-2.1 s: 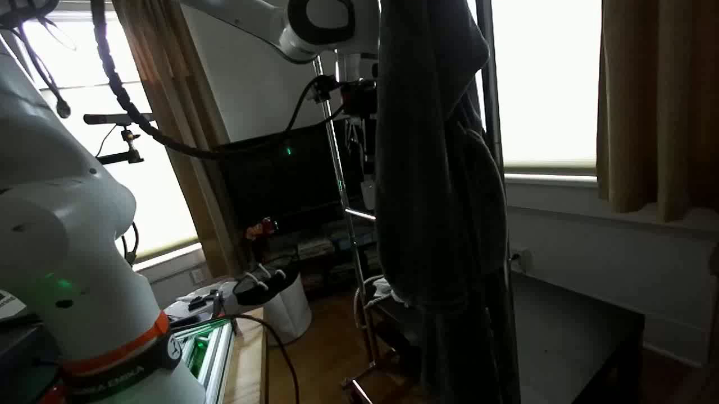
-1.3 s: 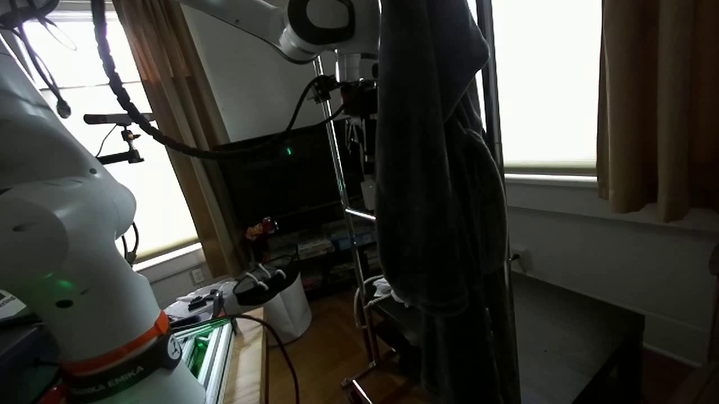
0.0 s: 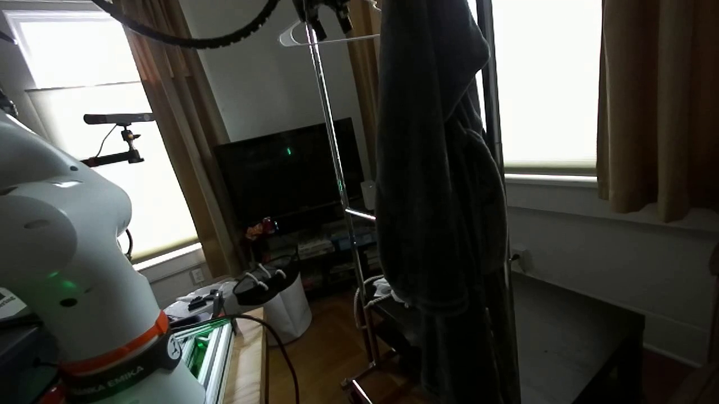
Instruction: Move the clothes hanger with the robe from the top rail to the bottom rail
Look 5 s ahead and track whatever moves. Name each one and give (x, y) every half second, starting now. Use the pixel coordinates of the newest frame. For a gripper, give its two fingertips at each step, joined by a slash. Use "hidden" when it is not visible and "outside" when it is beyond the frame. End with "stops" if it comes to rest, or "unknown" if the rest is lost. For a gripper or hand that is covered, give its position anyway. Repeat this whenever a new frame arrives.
gripper: (348, 29)/(324, 39) outside outside outside outside outside outside outside outside outside outside

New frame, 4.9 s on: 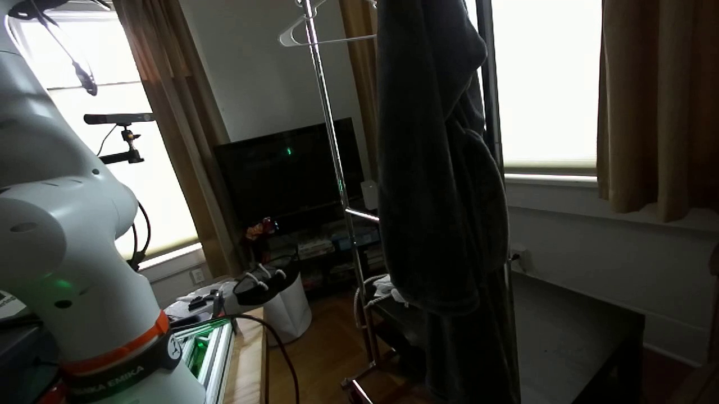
dark grey robe on hanger: (443, 195) (412, 181) (386, 172) (396, 172) (368, 200) (364, 215) (360, 231) (348, 254) (325, 283) (319, 300) (324, 315)
gripper: outside outside outside outside outside (354, 15)/(350, 17) (354, 42)/(350, 43) (330, 102)/(327, 102) (306, 149)/(302, 148) (304, 166)/(301, 165) (301, 196)/(298, 194)

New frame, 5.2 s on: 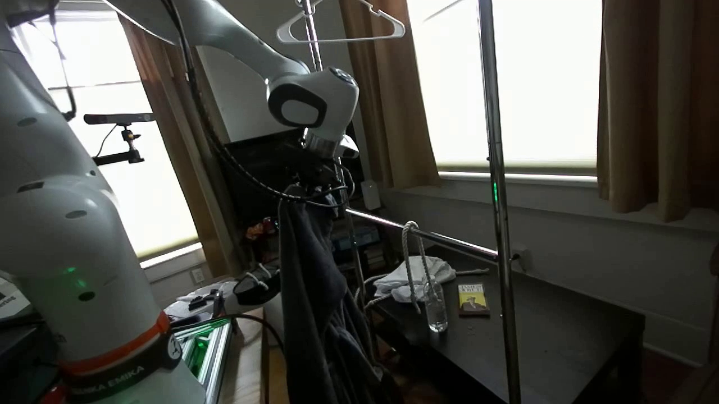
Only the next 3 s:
dark grey robe on hanger: (326, 321) (337, 325) (347, 329) (352, 334) (359, 336) (366, 340) (371, 342)
gripper: (302, 207)/(299, 205) (333, 221)/(330, 220) (340, 230)/(338, 229) (349, 247)/(347, 245) (353, 246)/(350, 244) (363, 239)/(349, 228) (366, 217)/(347, 205)

